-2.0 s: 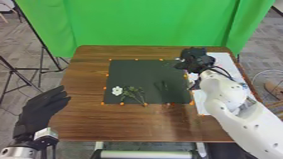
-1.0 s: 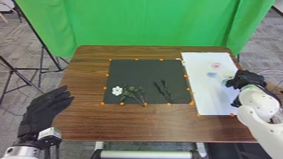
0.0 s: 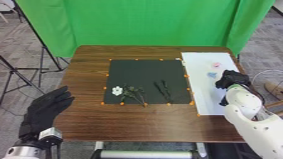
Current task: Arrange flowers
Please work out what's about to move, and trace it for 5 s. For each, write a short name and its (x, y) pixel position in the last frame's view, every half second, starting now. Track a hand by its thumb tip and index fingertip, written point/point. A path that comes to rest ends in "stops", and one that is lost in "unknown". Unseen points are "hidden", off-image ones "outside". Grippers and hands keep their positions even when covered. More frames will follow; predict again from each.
left hand: (68, 105)/(74, 98) (67, 105)/(74, 98) (66, 105)/(73, 98) (67, 102)/(73, 95) (70, 98)/(76, 91) (73, 94)/(79, 87) (74, 94)/(80, 86) (73, 95)/(79, 88) (71, 98)/(78, 91) (70, 100)/(76, 93) (69, 102)/(75, 95)
right hand: (216, 86)/(222, 81) (215, 84)/(220, 80) (182, 68)/(186, 65) (143, 66)/(145, 62) (130, 72)/(133, 68) (125, 79)/(128, 75) (123, 79)/(126, 74) (121, 74)/(125, 68) (119, 67)/(124, 58) (118, 59)/(124, 47) (166, 64)/(174, 55)

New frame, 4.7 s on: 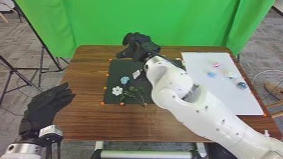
right hand: (117, 56)/(124, 43) (199, 70)/(207, 62) (231, 78)/(240, 71) (236, 84)/(244, 79) (235, 86)/(241, 82) (233, 87)/(237, 83) (223, 83)/(227, 79) (183, 71)/(187, 67) (141, 80)/(144, 76) (126, 85)/(127, 80) (126, 88)/(128, 84)

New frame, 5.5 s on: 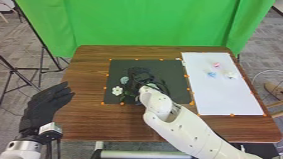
right hand: (126, 87)/(129, 83) (126, 87)/(127, 83) (126, 87)/(128, 83) (126, 83)/(129, 77) (124, 82)/(125, 71) (119, 87)/(120, 73) (118, 93)/(120, 80) (121, 91)/(122, 79) (123, 89)/(124, 75) (128, 82)/(130, 68) (158, 68)/(163, 56)

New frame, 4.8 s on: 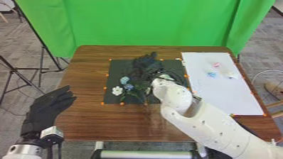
bright blue flower: (212, 75) hidden (212, 75) (212, 75) hidden hidden hidden hidden (159, 68) (144, 79) (141, 84)
right hand: (132, 76)/(134, 63) (198, 55)/(205, 45) (210, 66)/(217, 57) (210, 73)/(216, 67) (210, 79)/(215, 74) (208, 78)/(213, 73) (209, 78)/(213, 74) (198, 74)/(201, 70) (166, 72)/(168, 67) (144, 83)/(144, 76) (142, 87)/(141, 80)

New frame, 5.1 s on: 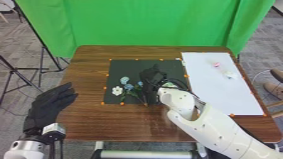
large white flower: (230, 75) (230, 75) (230, 75) (230, 75) hidden (230, 75) (230, 75) (230, 75) (228, 76) (225, 78) (224, 79)
right hand: (143, 87)/(141, 80) (143, 87)/(142, 79) (145, 84)/(144, 75) (151, 77)/(150, 67) (200, 61)/(206, 51) (225, 73)/(231, 64) (227, 78)/(233, 70) (226, 80)/(231, 73) (226, 80)/(231, 74) (224, 76)/(230, 70) (224, 72)/(230, 64)

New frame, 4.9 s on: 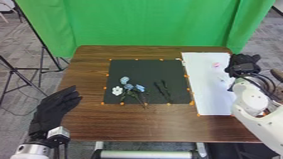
large white flower: (224, 79) hidden hidden hidden (200, 68) (169, 67) (160, 75) (158, 78) (157, 79) (156, 81) (156, 81)
right hand: (226, 71)/(231, 63) (220, 76)/(226, 70) (217, 81)/(222, 75) (216, 79)/(220, 74) (197, 71)/(201, 66) (166, 70)/(168, 64) (158, 78)/(159, 71) (155, 81)/(157, 72) (173, 73)/(177, 64) (204, 61)/(211, 52) (215, 64)/(222, 57)

